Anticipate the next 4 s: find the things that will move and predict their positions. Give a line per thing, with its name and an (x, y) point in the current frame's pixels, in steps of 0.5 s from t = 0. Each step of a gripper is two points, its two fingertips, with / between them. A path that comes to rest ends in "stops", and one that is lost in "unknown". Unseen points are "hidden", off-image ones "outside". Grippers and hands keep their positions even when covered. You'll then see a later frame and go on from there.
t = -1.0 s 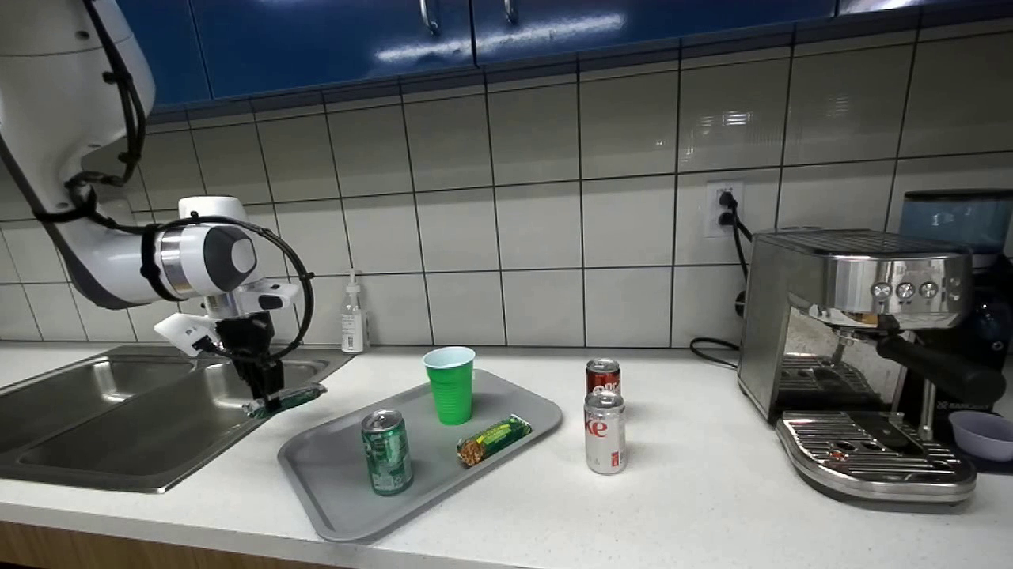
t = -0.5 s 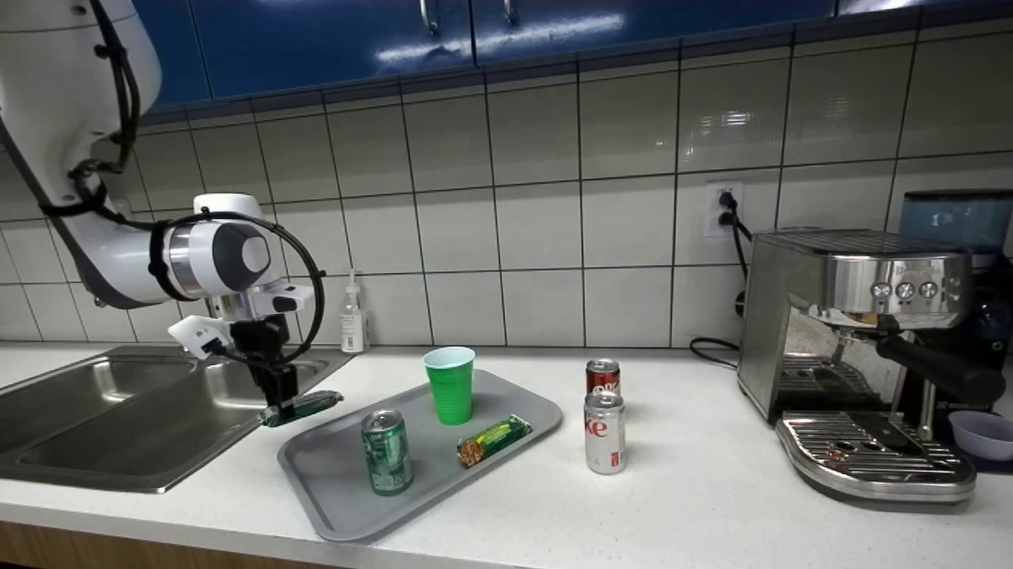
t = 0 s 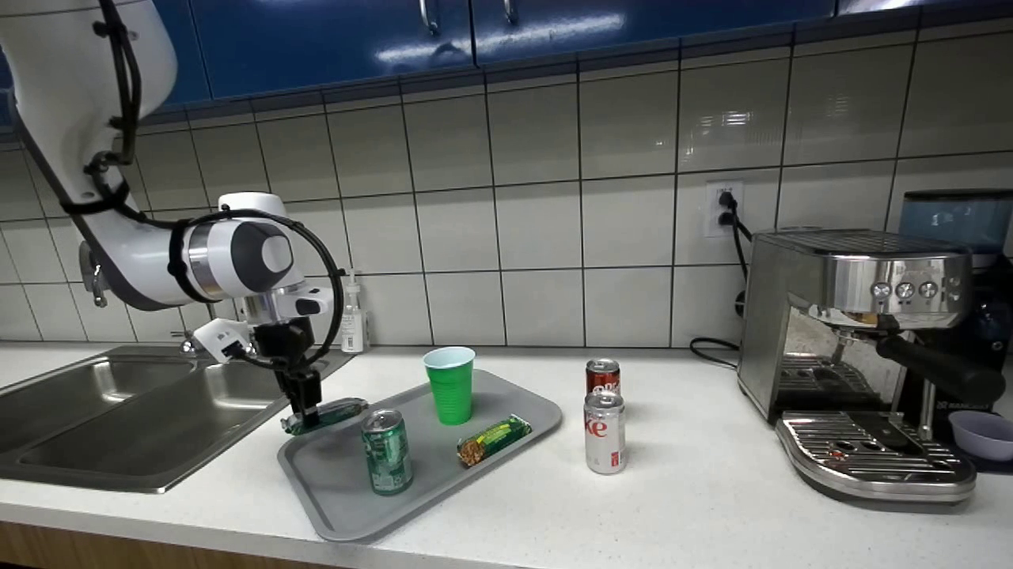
dark green snack bar: (324, 416) (339, 420) (342, 441) stops
gripper: (313, 424)/(302, 417) (330, 429)/(319, 422) (334, 429)/(319, 419) (335, 418)/(312, 403) (323, 398)/(298, 384) (324, 385)/(291, 373) (336, 372)/(294, 365) (342, 361)/(291, 358) (341, 350)/(284, 350)

